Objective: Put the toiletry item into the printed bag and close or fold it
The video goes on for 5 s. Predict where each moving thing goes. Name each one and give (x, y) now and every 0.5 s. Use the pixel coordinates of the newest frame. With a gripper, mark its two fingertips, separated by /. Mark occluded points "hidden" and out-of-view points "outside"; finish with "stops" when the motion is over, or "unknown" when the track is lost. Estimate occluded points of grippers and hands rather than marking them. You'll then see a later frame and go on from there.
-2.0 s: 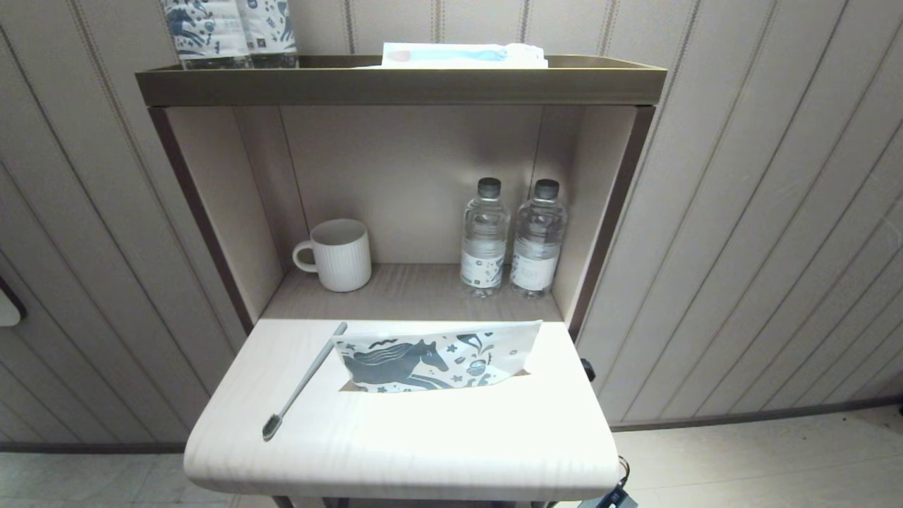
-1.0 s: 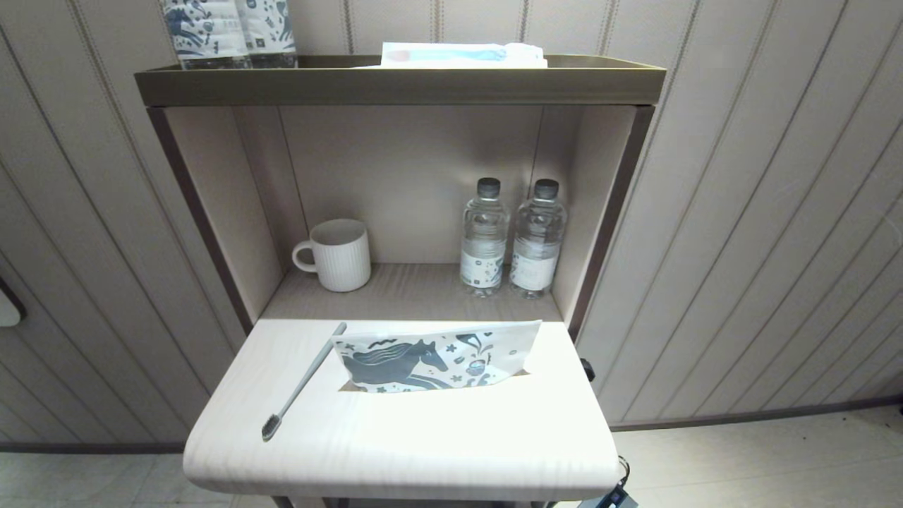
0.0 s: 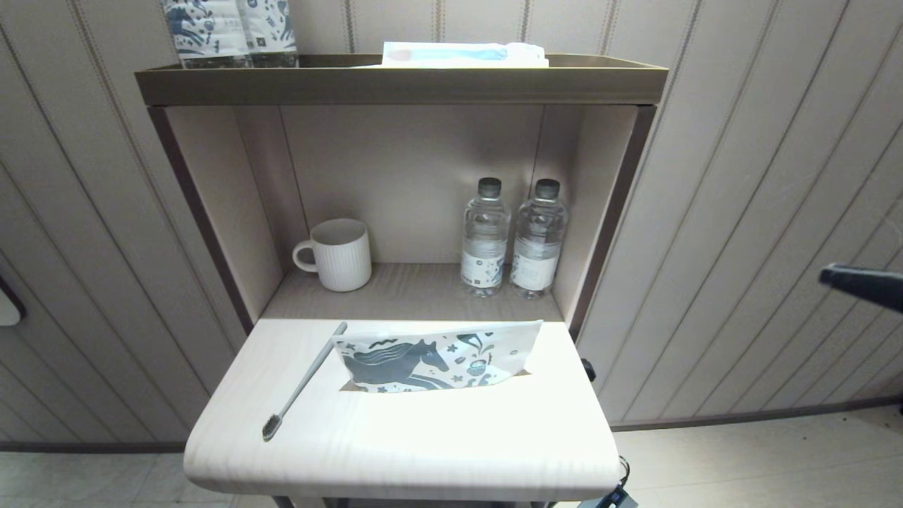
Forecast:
horse-print zip bag: (433, 357) (433, 357) (433, 357) (433, 357) (433, 357) (433, 357) (433, 357) (433, 357) (432, 355) (431, 349) (439, 331)
robot's left gripper: outside (187, 328)/(188, 328) (267, 340)/(288, 368) (306, 320)/(334, 367) (316, 299)/(342, 354) (323, 315)/(344, 375) (355, 319)/(375, 387) (368, 322)/(389, 388) (380, 335)/(389, 368) (387, 363)/(387, 364) (384, 332)/(384, 333)
robot's right gripper: (815, 272)/(816, 271) (744, 304)/(746, 303) (729, 312)/(731, 311) (713, 331)/(715, 330) (699, 345)/(700, 344) (680, 357)/(682, 356) (679, 362)/(680, 361) (672, 354)/(673, 353) (669, 355)/(671, 354) (666, 353)/(668, 352) (654, 270)/(656, 269)

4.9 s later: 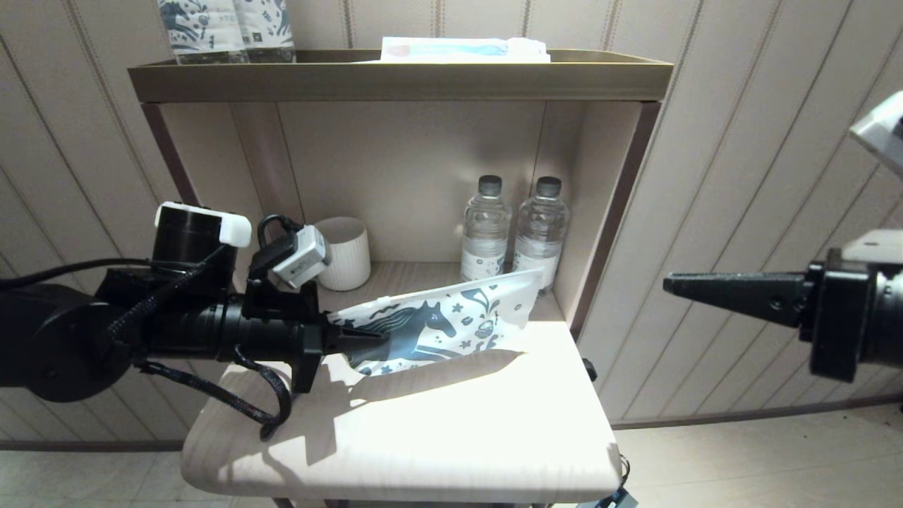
horse-print zip bag: (436, 325) (461, 369) (480, 373) (498, 373) (501, 371) (501, 372) (500, 374) (500, 377) (500, 380) (507, 387) (502, 392)
robot's left gripper: (385, 332)/(385, 333) (390, 368)/(390, 370) (428, 371)/(428, 373) (432, 368)/(432, 369) (436, 361)/(436, 363) (437, 362)/(437, 364) (436, 366)/(436, 368) stops
robot's right gripper: (659, 282)/(661, 281) (601, 236)/(602, 235) (508, 290)/(510, 285) (464, 341)/(477, 288) (450, 372)/(468, 296) (446, 365)/(462, 301) (448, 339)/(449, 334) (450, 337)/(451, 332) (482, 342)/(483, 338) (554, 369)/(554, 364) (606, 405)/(606, 400)

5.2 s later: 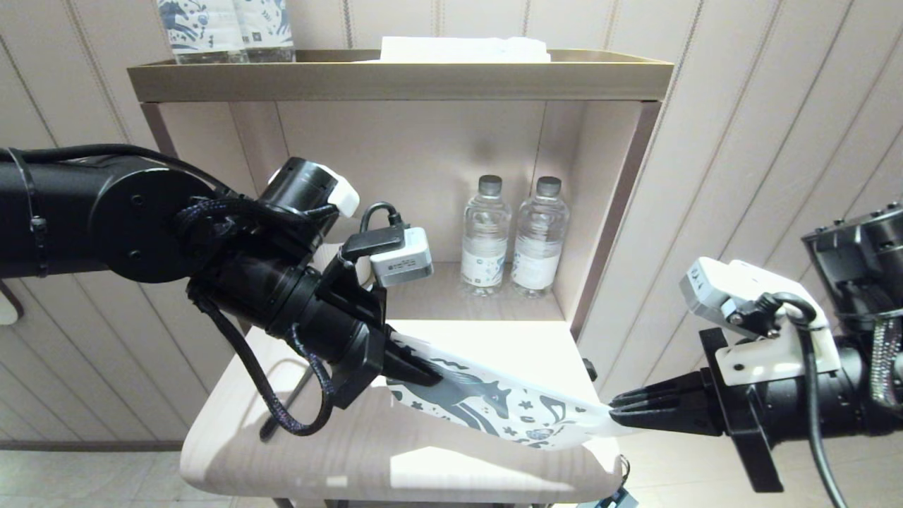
horse-print zip bag: (499, 394) (497, 392) (494, 391) (493, 390) (491, 391) (448, 372) (332, 288) (272, 269) (253, 277) (232, 289) (214, 291)
robot's left gripper: (432, 371)/(432, 373) (433, 372)/(433, 374) (433, 373)/(434, 374) (434, 373)/(434, 375) (433, 375)/(433, 377) (385, 365)/(386, 366) (274, 296)/(275, 297) (221, 281)/(222, 282) (209, 294)/(210, 295) (197, 307)/(198, 308) (186, 304)/(187, 305)
robot's right gripper: (613, 411)/(614, 406) (624, 415)/(624, 410) (611, 397)/(611, 393) (601, 390)/(602, 385) (599, 413)/(602, 367) (607, 384)/(615, 323) (549, 339)/(584, 296) (441, 332)/(503, 295) (349, 349)/(418, 318) (318, 341)/(389, 313) (295, 349)/(368, 317)

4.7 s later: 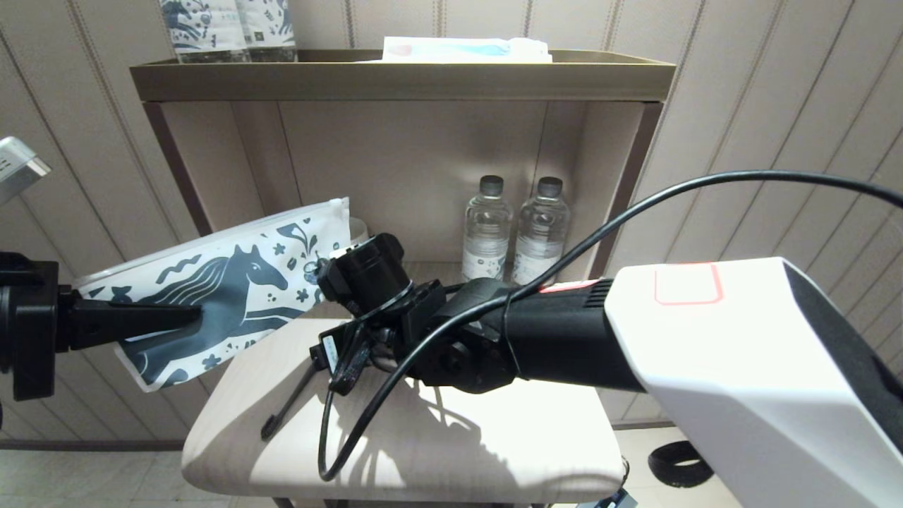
robot's left gripper: (194, 308)/(195, 308) (186, 308)/(186, 308) (187, 322)/(188, 323) (186, 320)/(187, 320) (188, 320)/(189, 321) (188, 321)/(189, 322) (187, 320)/(188, 321) (187, 321)/(188, 322) (190, 327)/(190, 327) stops

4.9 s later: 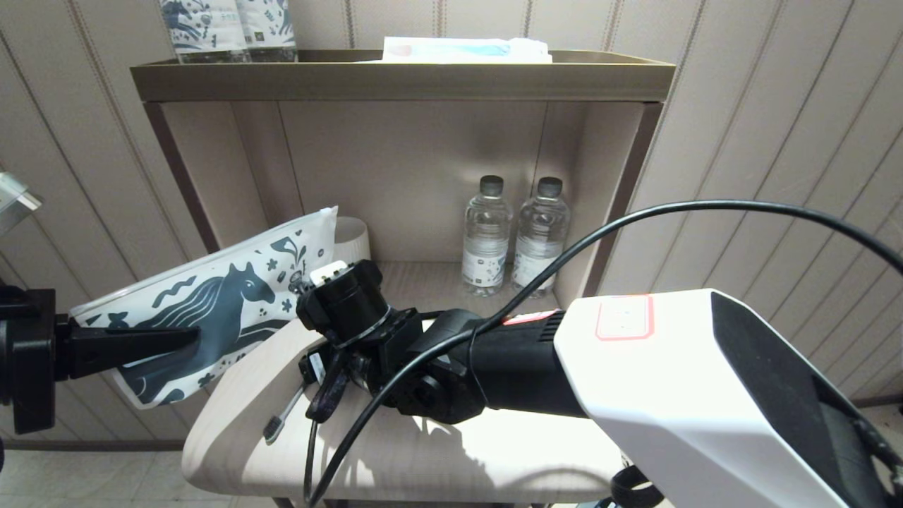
horse-print zip bag: (216, 306) (216, 306) (216, 306) (220, 307) (211, 304) (195, 299) (188, 301) (189, 307) (192, 309) stops
grey toothbrush: (306, 384) (314, 382) (322, 379) (325, 378) (325, 378) (325, 378) (325, 378) (325, 378) (330, 377) (345, 373) (363, 365)
robot's left gripper: (192, 328)/(193, 329) (192, 329)/(193, 330) (193, 329)/(194, 330) (193, 331)/(193, 331) (192, 330)/(192, 331) (173, 323)/(174, 323) (158, 327)/(159, 328) (161, 333)/(162, 333) (163, 332)/(164, 333) stops
robot's right gripper: (304, 359)/(374, 324) (313, 352)/(359, 328) (334, 342)/(336, 340) (339, 326)/(341, 325) (355, 302)/(357, 301) (346, 321)/(362, 314) (324, 341)/(375, 314) (313, 358)/(375, 323) (318, 364)/(383, 324) (336, 359)/(401, 319) (345, 351)/(411, 312)

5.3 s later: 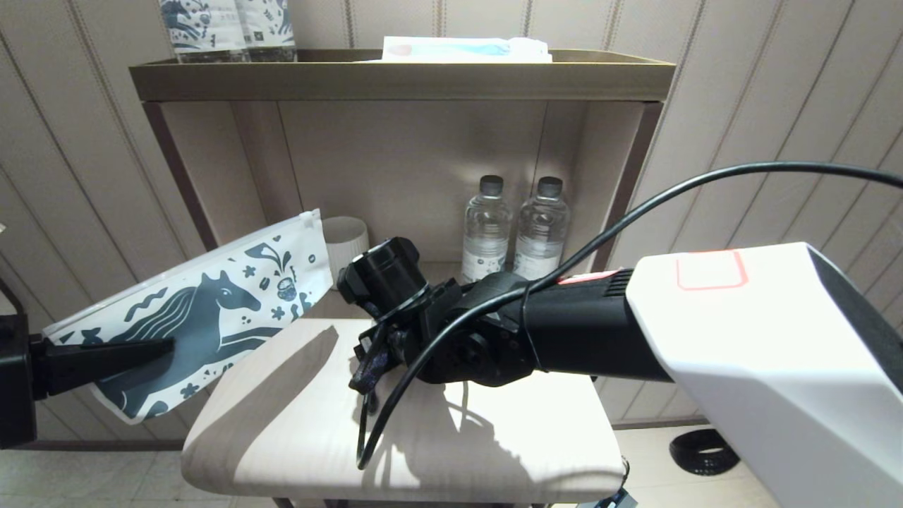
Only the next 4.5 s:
grey toothbrush: (374, 358) (377, 358) (381, 357) (384, 357) (384, 357) (384, 357) (392, 350) (400, 343) (411, 333) (440, 302)
robot's right gripper: (362, 344)/(426, 307) (362, 342)/(427, 305) (363, 357)/(426, 318) (369, 361)/(430, 322) (365, 369)/(427, 331) (364, 371)/(426, 333) (371, 366)/(411, 343) (392, 355)/(394, 353) (406, 332)/(408, 331) (428, 296)/(430, 295)

